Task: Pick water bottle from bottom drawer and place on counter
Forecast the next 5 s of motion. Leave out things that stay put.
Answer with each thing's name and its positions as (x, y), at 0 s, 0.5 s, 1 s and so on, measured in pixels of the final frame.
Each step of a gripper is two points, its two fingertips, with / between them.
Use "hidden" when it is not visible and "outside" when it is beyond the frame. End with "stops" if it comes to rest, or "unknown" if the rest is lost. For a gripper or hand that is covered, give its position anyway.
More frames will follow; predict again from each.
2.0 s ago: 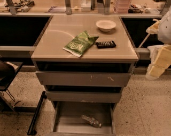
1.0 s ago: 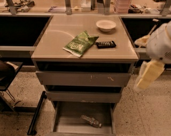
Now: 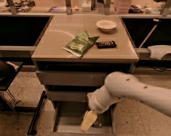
robot gripper: (82, 130)/(88, 95) (76, 135)/(84, 107) (72, 135)/(81, 112) (82, 133)/(93, 107) (91, 130)/(104, 103) (90, 128)/(103, 102) (87, 124)/(100, 100) (85, 120)/(100, 100) (85, 122)/(100, 103) (83, 120)/(98, 103) (81, 118)/(96, 103)

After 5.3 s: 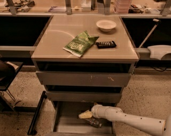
clear plastic water bottle: (91, 121) (91, 121) (91, 114) (91, 114) (91, 114) (91, 114) (91, 114) (92, 113) (89, 112) (89, 110) (96, 107)
robot gripper: (79, 117)/(95, 103) (81, 120)/(95, 110) (83, 129)/(96, 122) (81, 126)/(95, 120) (79, 121)/(95, 117) (79, 121)/(95, 117) (78, 123)/(96, 118) (80, 121)/(96, 117) (83, 119)/(93, 116) (89, 116)/(93, 114) (95, 110)/(100, 108)

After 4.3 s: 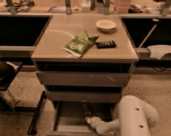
clear plastic water bottle: (87, 112) (94, 108) (99, 107) (103, 108) (105, 111) (110, 114) (110, 116) (109, 120) (113, 127) (117, 133) (113, 131)
robot gripper: (86, 117)/(91, 116) (93, 112)/(98, 110) (98, 111)/(104, 108) (103, 112)/(108, 109) (107, 115)/(113, 112) (111, 118)/(118, 115) (111, 122)/(119, 117) (110, 125)/(119, 120) (114, 130)/(123, 126) (118, 134)/(126, 132) (114, 134)/(123, 130)

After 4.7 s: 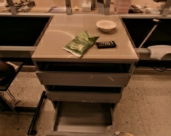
clear plastic water bottle: (118, 135) (111, 129) (104, 122) (98, 116) (96, 111) (98, 95) (100, 80) (101, 69) (110, 53) (119, 37) hidden
robot gripper: (119, 135)/(128, 134) (112, 133)/(121, 128) (104, 130)/(113, 121) (99, 126)/(108, 116) (97, 122)/(106, 112) (98, 105)/(108, 95) (100, 89)/(110, 79) (101, 78)/(111, 68) (109, 64)/(122, 51) (117, 50)/(132, 35) outside

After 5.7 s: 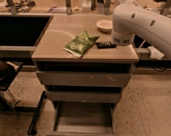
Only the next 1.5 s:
clear plastic water bottle: (120, 4) (119, 27) (118, 35) (117, 35)
robot gripper: (122, 11)/(129, 5) (120, 34)/(127, 28) (119, 42)/(127, 35) (118, 43)/(128, 34)

